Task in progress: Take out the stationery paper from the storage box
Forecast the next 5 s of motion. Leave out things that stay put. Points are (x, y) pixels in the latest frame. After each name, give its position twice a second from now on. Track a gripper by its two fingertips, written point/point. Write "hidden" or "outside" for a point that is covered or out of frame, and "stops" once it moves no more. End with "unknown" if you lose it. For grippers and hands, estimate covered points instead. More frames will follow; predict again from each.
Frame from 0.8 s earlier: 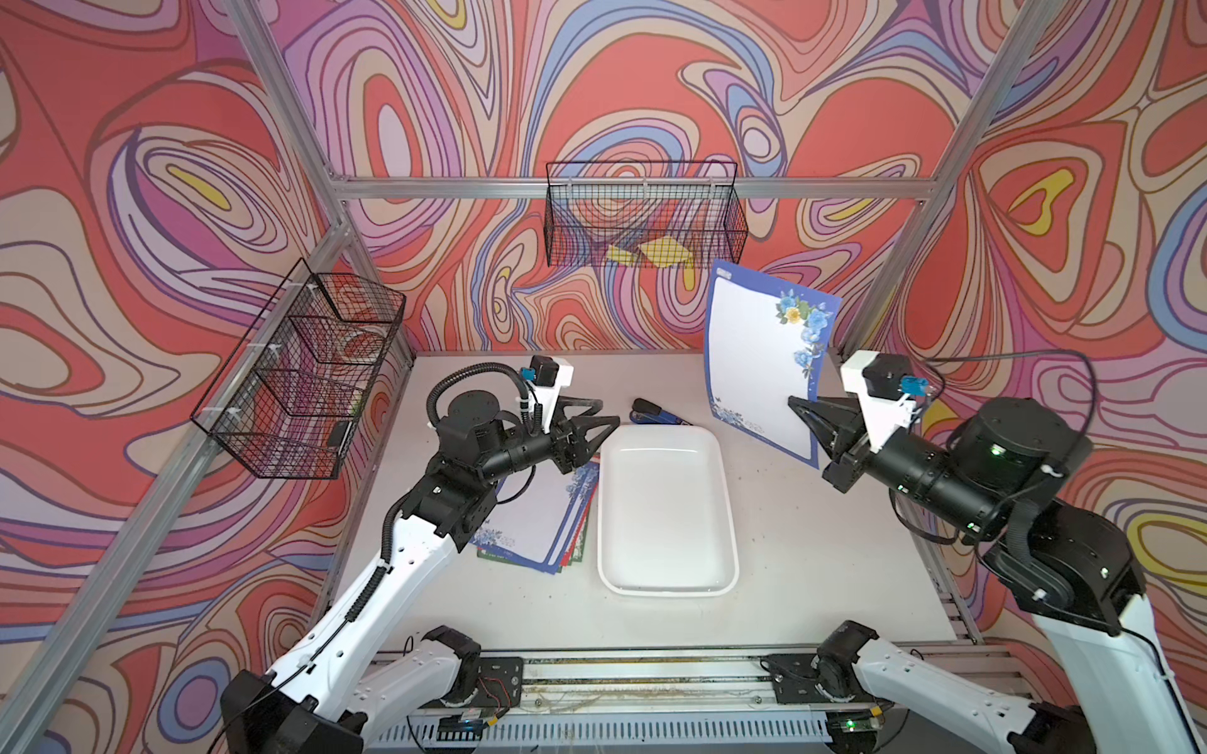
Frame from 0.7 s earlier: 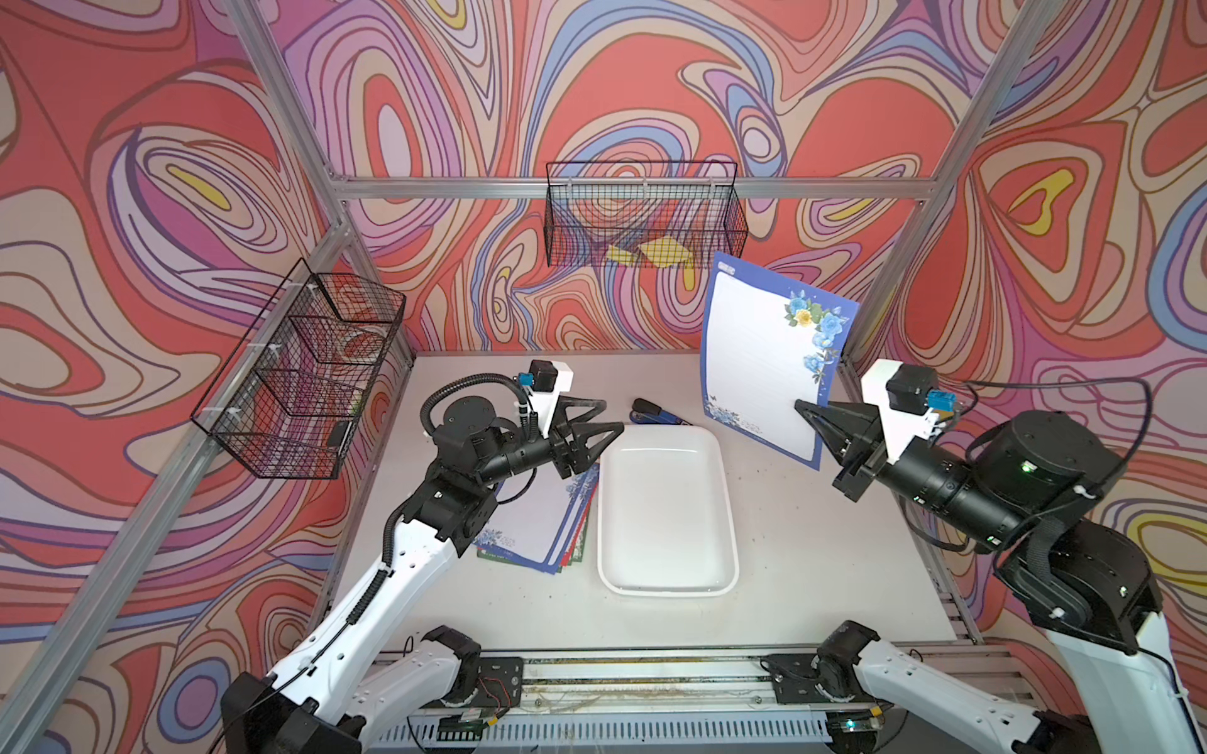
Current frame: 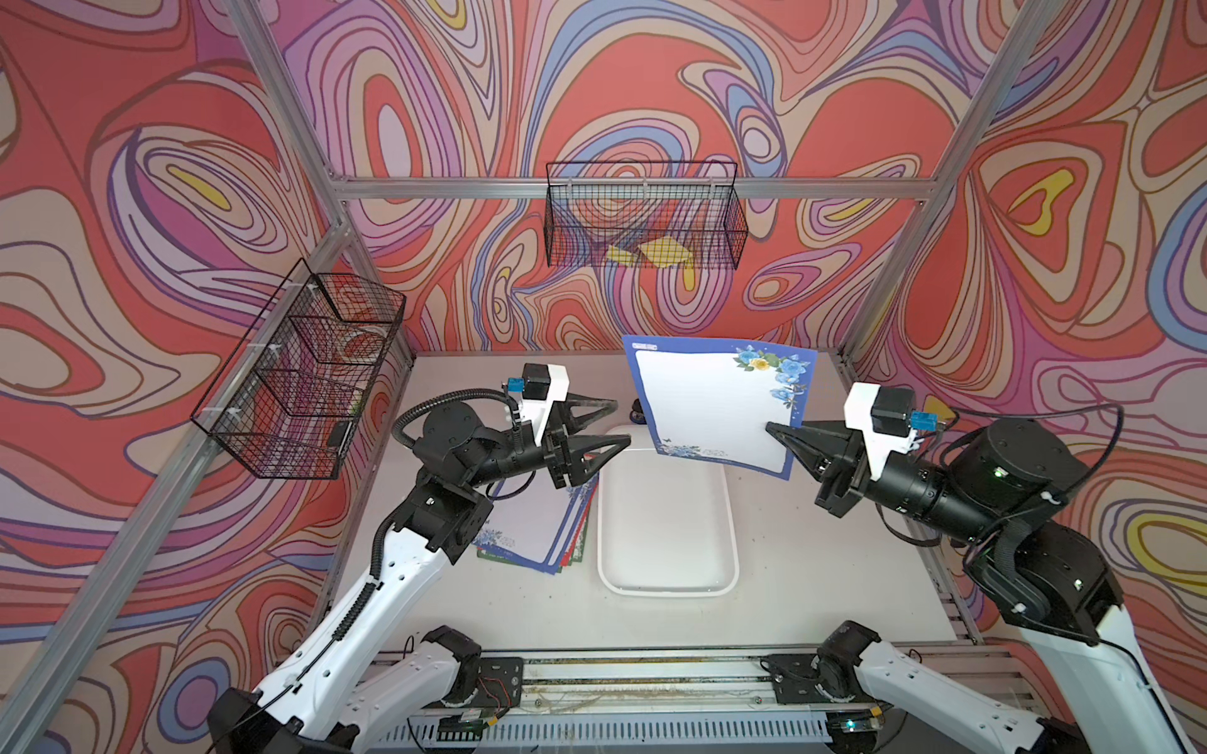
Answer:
blue-bordered floral stationery paper: (720, 402) (687, 402) (662, 403) (641, 397) (603, 406) (558, 443) (530, 479) (528, 485) (529, 479) (532, 480) (534, 495)
robot's left gripper: (617, 406)/(629, 439) (623, 414)/(631, 440) (626, 420)/(630, 437) (624, 428)/(624, 429) (582, 421)/(583, 421) (541, 451)/(541, 451) (530, 492)/(531, 492) (537, 494)/(537, 495) (532, 483)/(532, 483) (531, 482)/(531, 482) (522, 487)/(522, 487)
robot's right gripper: (766, 423)/(767, 423) (733, 421)/(734, 421) (706, 416)/(706, 415) (700, 416)/(700, 415) (709, 397)/(730, 375) (708, 381)/(735, 365) (712, 384)/(738, 369) (709, 403)/(732, 390) (701, 412)/(721, 399) stops

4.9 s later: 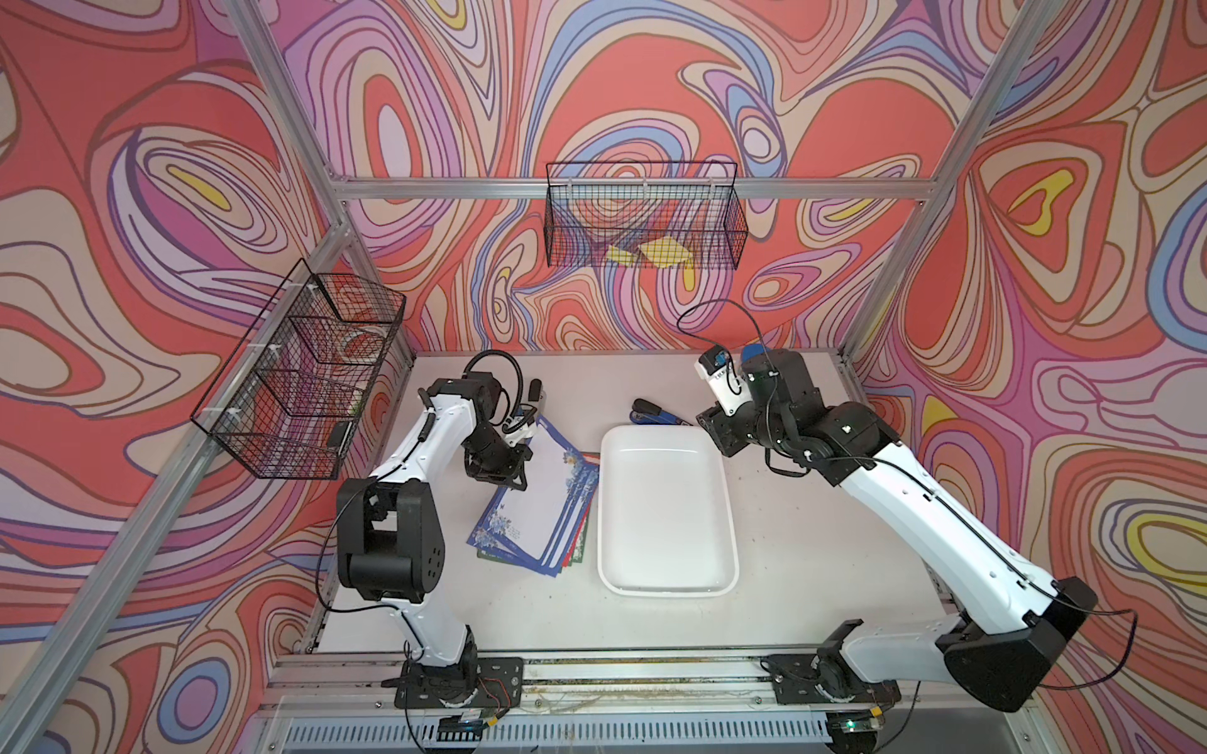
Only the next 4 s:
robot's left gripper: (524, 488)/(524, 488) (519, 488)/(519, 488) (518, 491)/(518, 491) (518, 493)/(520, 493) (510, 499)/(522, 500) (481, 473)/(509, 478) (456, 458)/(491, 457) (456, 476)/(490, 471) (457, 470)/(502, 465)
robot's right gripper: (699, 419)/(718, 406) (695, 430)/(710, 419) (693, 437)/(706, 428) (691, 440)/(703, 431) (687, 439)/(699, 429) (688, 431)/(702, 421) (764, 389)/(790, 386) (790, 442)/(814, 446) (776, 433)/(813, 440)

